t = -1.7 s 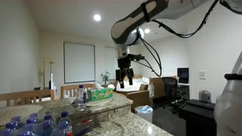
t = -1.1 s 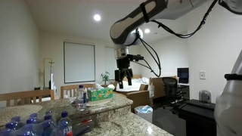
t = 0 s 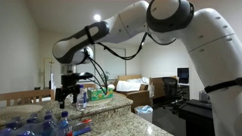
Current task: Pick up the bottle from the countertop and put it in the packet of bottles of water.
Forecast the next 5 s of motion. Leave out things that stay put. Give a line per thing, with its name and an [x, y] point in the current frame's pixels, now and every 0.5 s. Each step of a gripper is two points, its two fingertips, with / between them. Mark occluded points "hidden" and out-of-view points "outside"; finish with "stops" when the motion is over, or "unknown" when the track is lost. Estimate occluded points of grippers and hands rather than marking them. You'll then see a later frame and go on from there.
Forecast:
clear Fiji water bottle with blue cap: [65, 129] [65, 129] [66, 129] [67, 129] [68, 128] [67, 129] [67, 130] [67, 130] [67, 130] [66, 129] [66, 120]
gripper: [75, 102]/[63, 108] [67, 105]/[54, 111] [70, 109]/[58, 116] [70, 111]/[63, 115] [67, 115]/[65, 116] [71, 110]/[64, 114] [74, 109]/[63, 115] [73, 113]/[61, 119] [70, 117]/[64, 121] [68, 117]/[64, 120] [67, 108]/[63, 110]

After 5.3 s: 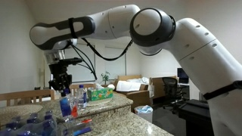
clear Fiji water bottle with blue cap: [68, 106] [70, 102] [59, 100] [46, 98] [36, 104] [31, 105] [29, 105] stops
gripper: [69, 94]/[65, 96] [71, 89]/[66, 91] [60, 86]/[54, 88] [49, 81]/[43, 82] [41, 88]/[35, 89] [36, 87]/[31, 88] [35, 88]/[30, 89] [34, 89]/[28, 90] [37, 89]/[27, 92] [36, 89]/[21, 93] [39, 85]/[23, 89]

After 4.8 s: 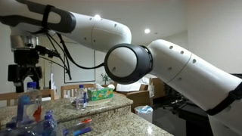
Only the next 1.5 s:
gripper: [37, 88]/[21, 92] [41, 77]/[25, 80] [61, 57]/[47, 56] [84, 58]/[72, 59]

